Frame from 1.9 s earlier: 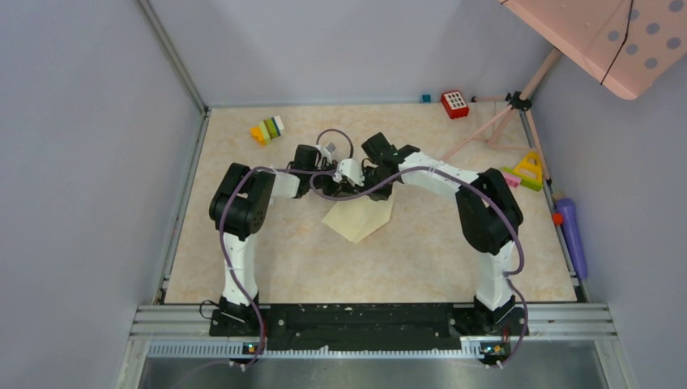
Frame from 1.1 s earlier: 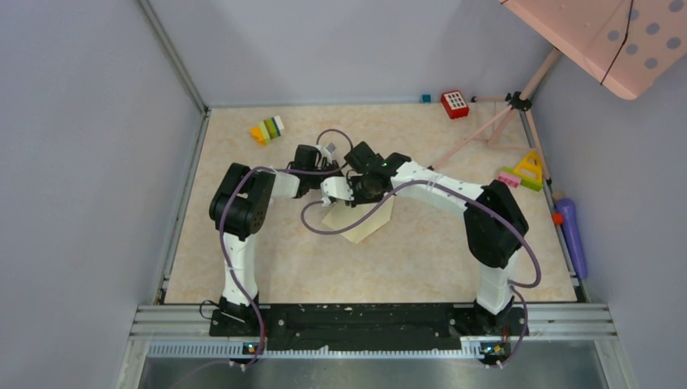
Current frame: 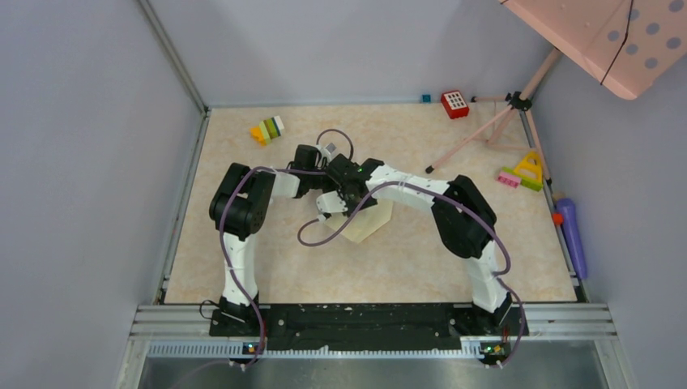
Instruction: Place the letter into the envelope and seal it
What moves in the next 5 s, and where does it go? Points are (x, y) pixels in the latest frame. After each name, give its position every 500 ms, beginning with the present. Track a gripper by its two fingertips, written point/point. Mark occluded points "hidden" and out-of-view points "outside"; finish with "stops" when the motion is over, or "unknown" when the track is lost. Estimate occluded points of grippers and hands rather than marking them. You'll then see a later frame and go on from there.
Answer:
green and white glue stick: (327, 216) (331, 206) (349, 199) (379, 196) (382, 202) (382, 202) (381, 201) (380, 201) (378, 200) (379, 199) (382, 195)
robot's left gripper: (358, 193)/(358, 193) (358, 193)/(358, 193) (356, 193)/(364, 188) (347, 175)/(361, 170) (357, 162)/(360, 168) (377, 190)/(380, 200) (381, 196)/(383, 203) stops
robot's right gripper: (369, 202)/(367, 197) (376, 192)/(375, 188) (378, 192)/(377, 187) (392, 198)/(391, 192) (379, 207)/(379, 200) (380, 207)/(379, 201) (384, 211)/(383, 204) (384, 207)/(383, 201) (383, 201)/(383, 195) (382, 202)/(382, 196) (389, 199)/(392, 181)

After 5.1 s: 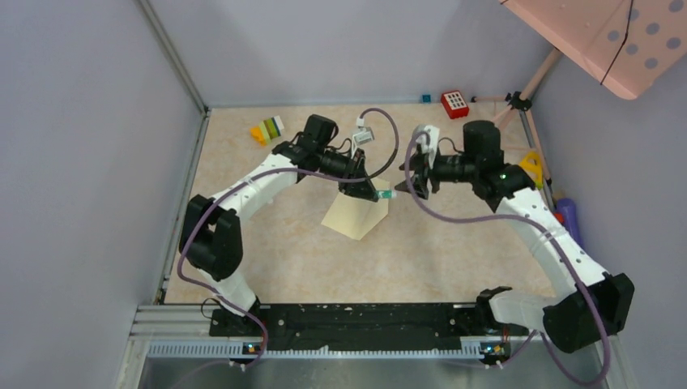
green and white glue stick: (383, 194) (380, 188) (380, 185) (380, 185) (381, 188) (382, 188) (382, 189) (384, 190) (380, 202) (380, 213) (384, 213)
robot's left gripper: (377, 195)/(378, 198) (371, 189)/(373, 193) (373, 185)/(374, 189) (373, 186)/(375, 190) (375, 191)/(376, 193) (379, 190)/(379, 191) (377, 193)/(377, 194) (378, 191)/(378, 192) (378, 192)/(377, 195) (382, 196)/(382, 203) (380, 210)/(383, 218)
robot's right gripper: (395, 185)/(398, 168) (396, 180)/(397, 175) (392, 179)/(392, 177) (387, 183)/(387, 182) (388, 189)/(388, 187) (384, 204)/(386, 184) (382, 201)/(384, 186) (383, 198)/(384, 186) (384, 202)/(384, 197) (386, 213)/(386, 208) (387, 214)/(386, 209)

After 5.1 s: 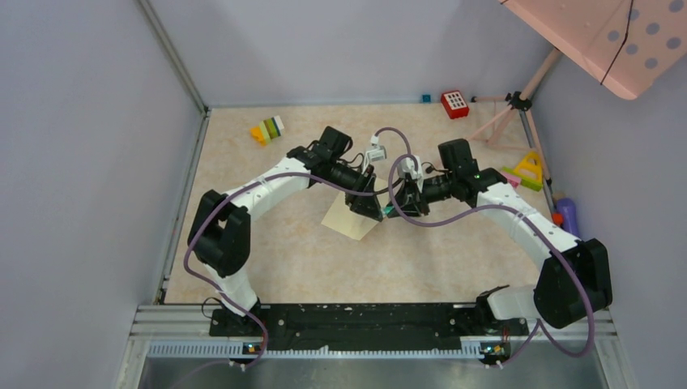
green and white glue stick: (384, 213) (384, 213) (383, 214) (379, 214) (378, 201) (377, 194) (378, 195) (378, 202) stops
robot's left gripper: (381, 211)/(383, 218) (382, 212)/(383, 219) (383, 213)/(384, 219) (383, 214)/(384, 216) (376, 202)/(377, 205) (374, 194)/(375, 198) (375, 195)/(376, 199) (377, 198)/(378, 202) (385, 207)/(385, 209) (381, 208)/(382, 210) (380, 205)/(381, 208)
robot's right gripper: (387, 213)/(386, 209) (387, 213)/(386, 208) (387, 215)/(386, 210) (386, 217)/(385, 209) (407, 188)/(408, 170) (396, 177)/(397, 174) (385, 191)/(385, 190) (387, 196)/(387, 194) (388, 214)/(386, 201) (394, 199)/(394, 185) (391, 193)/(392, 190)

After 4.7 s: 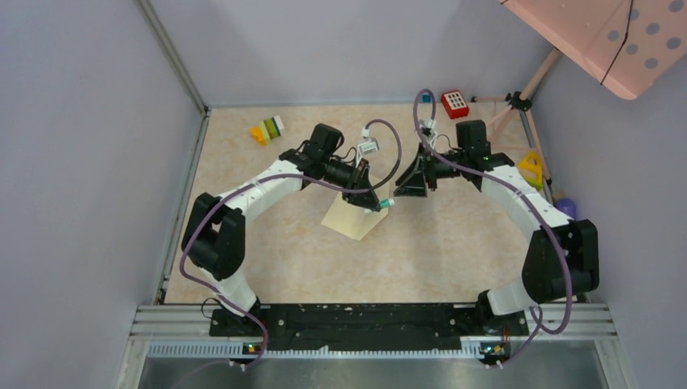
robot's right gripper: (393, 192)/(395, 184) (391, 196)/(392, 194) (388, 202)/(389, 201) (391, 205)/(390, 202) (395, 220)/(394, 194) (395, 206)/(396, 190) (389, 195)/(390, 193) (391, 197)/(391, 195) (398, 209)/(397, 201) (398, 202)/(400, 181) (391, 200)/(392, 199)

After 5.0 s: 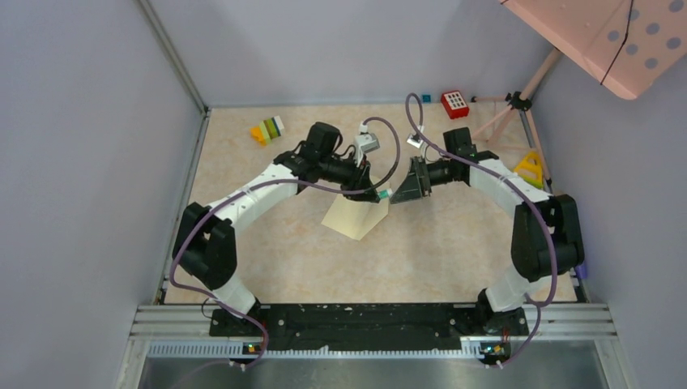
green and white glue stick: (380, 196) (380, 199) (380, 201) (382, 206) (386, 213) (385, 210) (382, 201) (382, 202) (382, 204) stops
robot's left gripper: (378, 196)/(380, 199) (379, 200)/(381, 204) (379, 202)/(381, 206) (382, 205)/(383, 208) (388, 215)/(388, 216) (388, 214)/(388, 216) (382, 201)/(383, 205) (381, 203)/(383, 207) (381, 203)/(382, 207) (383, 208)/(384, 211) (386, 211)/(386, 212)
robot's right gripper: (391, 200)/(392, 199) (390, 200)/(391, 200) (390, 199)/(390, 199) (392, 200)/(392, 200) (398, 212)/(397, 208) (397, 215)/(399, 188) (393, 193)/(396, 188) (392, 196)/(394, 196) (390, 198)/(391, 199) (392, 203)/(392, 202) (393, 218)/(393, 201)

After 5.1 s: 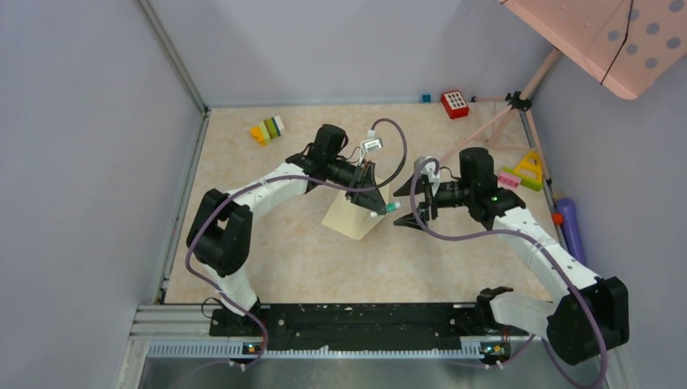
green and white glue stick: (385, 208) (380, 202) (380, 205) (378, 207) (379, 207) (361, 202) (334, 195) (348, 205) (366, 210) stops
robot's left gripper: (387, 210)/(387, 211) (378, 203)/(379, 206) (376, 204)/(378, 208) (376, 205)/(378, 209) (377, 205)/(379, 210) (374, 204)/(375, 208) (333, 196)/(335, 198) (357, 213)/(358, 218) (363, 210)/(365, 215) stops
robot's right gripper: (393, 221)/(393, 195) (392, 195)/(394, 186) (391, 191)/(392, 192) (386, 198)/(386, 200) (385, 201)/(386, 203) (387, 203)/(390, 204) (387, 199)/(398, 191) (381, 200)/(386, 201) (377, 204)/(378, 207) (375, 207)/(376, 209) (377, 210)/(377, 211)

